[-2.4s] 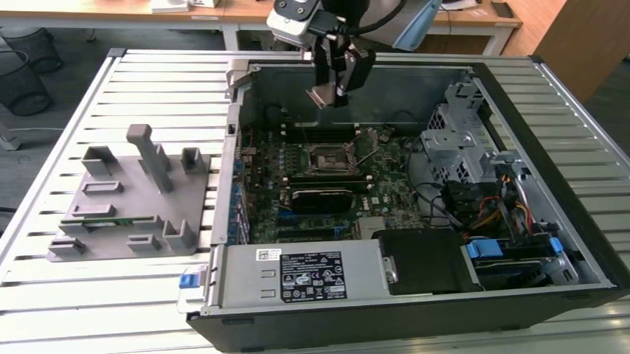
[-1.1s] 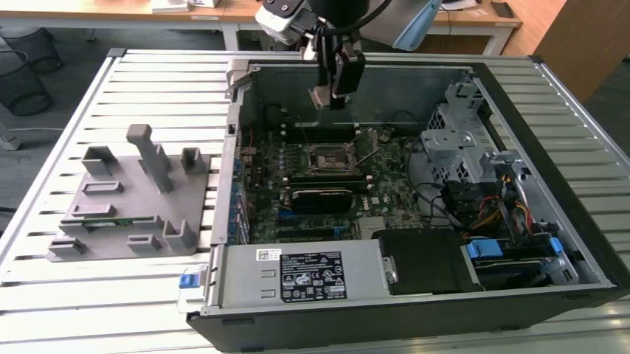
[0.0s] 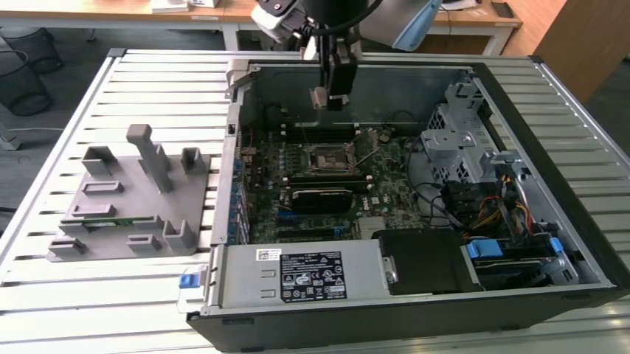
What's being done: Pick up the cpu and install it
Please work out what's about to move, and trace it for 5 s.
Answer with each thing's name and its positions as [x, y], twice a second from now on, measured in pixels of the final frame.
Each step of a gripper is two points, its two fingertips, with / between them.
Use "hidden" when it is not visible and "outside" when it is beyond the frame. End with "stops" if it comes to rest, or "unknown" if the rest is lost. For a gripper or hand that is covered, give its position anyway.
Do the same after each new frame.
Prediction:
silver square CPU: [329, 97] [329, 100] [329, 102] [330, 105] [331, 107] [332, 109] [334, 110] [334, 113] stops
gripper: [334, 113]/[328, 94] [333, 116]/[328, 97] [332, 119]/[327, 100] [334, 121]/[329, 102] [335, 124]/[330, 105] [336, 125]/[331, 106] [338, 126]/[333, 108] stops

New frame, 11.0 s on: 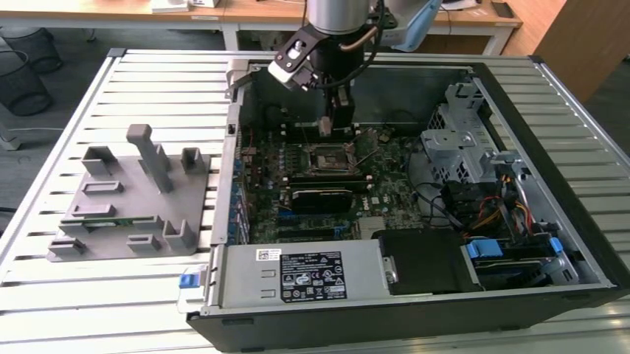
silver square CPU: [334, 126] [333, 127] [333, 129] [333, 130] [333, 132] [333, 132] [333, 133] [333, 135] stops
gripper: [337, 141]/[332, 123] [336, 142]/[332, 124] [336, 144]/[332, 126] [336, 145]/[332, 127] [336, 146]/[331, 129] [335, 147]/[331, 130] [335, 148]/[331, 131] [335, 150]/[331, 132] stops

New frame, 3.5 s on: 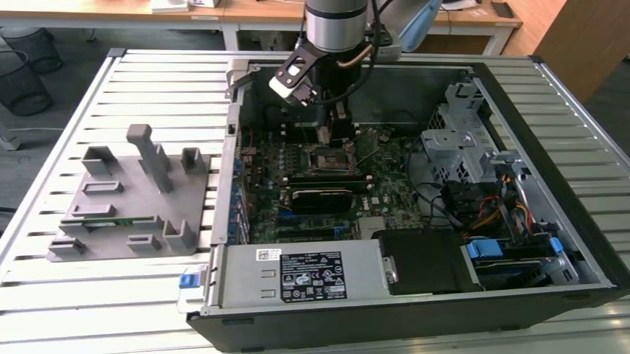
silver square CPU: [333, 135] [332, 136] [332, 138] [332, 139] [332, 141] [332, 143] [332, 145] [332, 147] stops
gripper: [335, 150]/[331, 132] [335, 151]/[331, 134] [334, 153]/[331, 135] [334, 155]/[330, 137] [334, 157]/[330, 139] [334, 158]/[330, 141] [333, 160]/[330, 142] [333, 161]/[330, 144] stops

